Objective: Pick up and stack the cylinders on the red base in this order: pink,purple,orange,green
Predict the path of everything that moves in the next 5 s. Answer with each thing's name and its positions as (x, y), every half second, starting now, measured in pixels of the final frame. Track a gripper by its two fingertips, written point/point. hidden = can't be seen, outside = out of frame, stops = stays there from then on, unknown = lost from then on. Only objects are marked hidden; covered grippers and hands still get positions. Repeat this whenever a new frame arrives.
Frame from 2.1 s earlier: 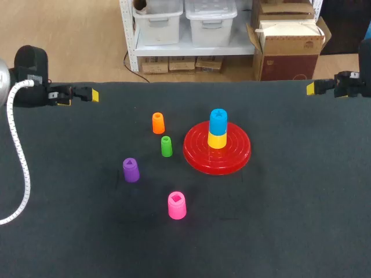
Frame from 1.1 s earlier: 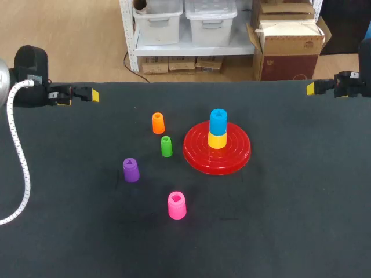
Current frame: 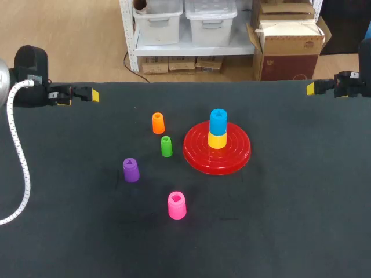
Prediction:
robot's left gripper: (69, 103)/(96, 100) (70, 103)/(96, 100) (75, 103)/(96, 115) (63, 105)/(71, 130) (79, 102)/(75, 127) (80, 105)/(75, 125) (77, 106)/(73, 125) stops
robot's right gripper: (309, 92)/(335, 94) (309, 92)/(335, 94) (309, 92)/(335, 94) (309, 92)/(335, 94) (309, 92)/(335, 94) (309, 92)/(335, 94) (309, 92)/(335, 94) (309, 92)/(335, 94) (265, 114)/(289, 104) (217, 162)/(235, 134) (191, 198)/(203, 165)

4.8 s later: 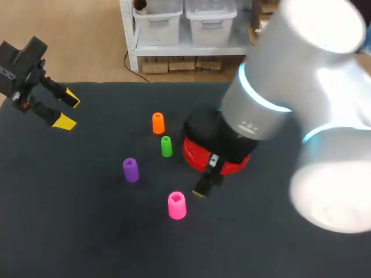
pink cylinder: (177, 206) (177, 206) (177, 206) (177, 206) (174, 196) (188, 163) (213, 115) (220, 100) (223, 106) (219, 106) (219, 107)
robot's right gripper: (200, 190)/(214, 158) (184, 207)/(195, 175) (177, 214)/(189, 182) (172, 214)/(182, 185) (176, 205)/(181, 192) (184, 154)/(191, 142) (220, 101)/(229, 91) (217, 97)/(226, 89) (222, 104)/(230, 95) (217, 104)/(225, 96) (220, 106)/(228, 99)

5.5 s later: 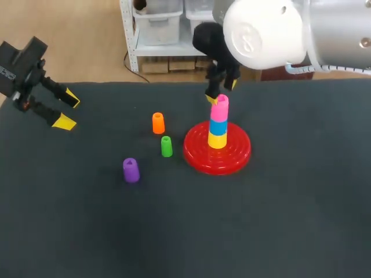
purple cylinder: (131, 170) (131, 170) (131, 170) (131, 170) (131, 170) (131, 170) (131, 170) (135, 161) (144, 139) (154, 116) (209, 81)
robot's right gripper: (214, 102)/(227, 88) (171, 123)/(188, 97) (140, 165)/(152, 137) (133, 173)/(145, 146) (128, 176)/(140, 149) (127, 174)/(136, 154) (128, 168)/(133, 159) (128, 172)/(137, 154) (129, 166)/(133, 157) (142, 122)/(147, 112) (208, 76)/(216, 68)

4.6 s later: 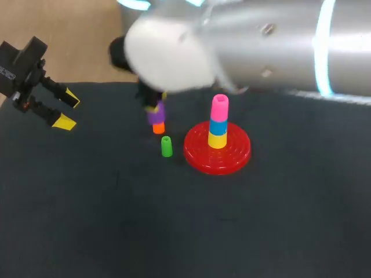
purple cylinder: (155, 112) (213, 82) (228, 88) (226, 91) (221, 92) (221, 95) (220, 94) (220, 93) (220, 93) (220, 93) hidden
robot's right gripper: (155, 109)/(160, 100) (217, 75)/(225, 68) (227, 84)/(234, 76) (225, 86)/(232, 78) (220, 88)/(227, 81) (221, 93)/(227, 85) (218, 91)/(226, 82) (188, 88)/(210, 66) (157, 104)/(180, 85) (150, 110)/(172, 93) (147, 121)/(172, 104)

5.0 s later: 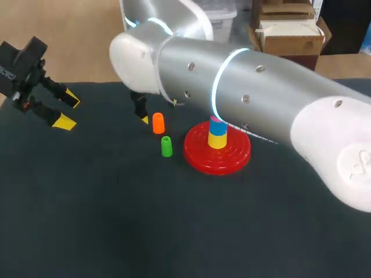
orange cylinder: (158, 123) (158, 123) (158, 123) (157, 123) (157, 122) (158, 123) (159, 123) (157, 117) (155, 106) (154, 92) (165, 73)
robot's right gripper: (147, 121)/(172, 104) (147, 123)/(171, 108) (151, 122)/(169, 111) (155, 123)/(166, 116) (160, 120)/(163, 118) (152, 125)/(172, 113) (156, 121)/(165, 116) (157, 119)/(164, 115) (152, 96)/(160, 92) (155, 93)/(162, 89) (162, 68)/(170, 63)

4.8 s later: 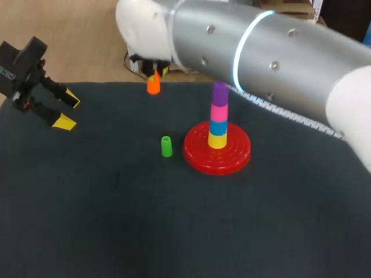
orange cylinder: (154, 83) (181, 59) (202, 69) (215, 75) (212, 72) (210, 69) (216, 69) (222, 69) (224, 69) (224, 69) (232, 75)
robot's right gripper: (152, 80)/(160, 76) (179, 54)/(187, 50) (208, 65)/(218, 61) (214, 71)/(224, 67) (215, 71)/(224, 67) (211, 59)/(221, 56) (225, 61)/(235, 57) (229, 63)/(239, 59) (225, 63)/(235, 60) (226, 64)/(235, 61) (232, 71)/(242, 67)

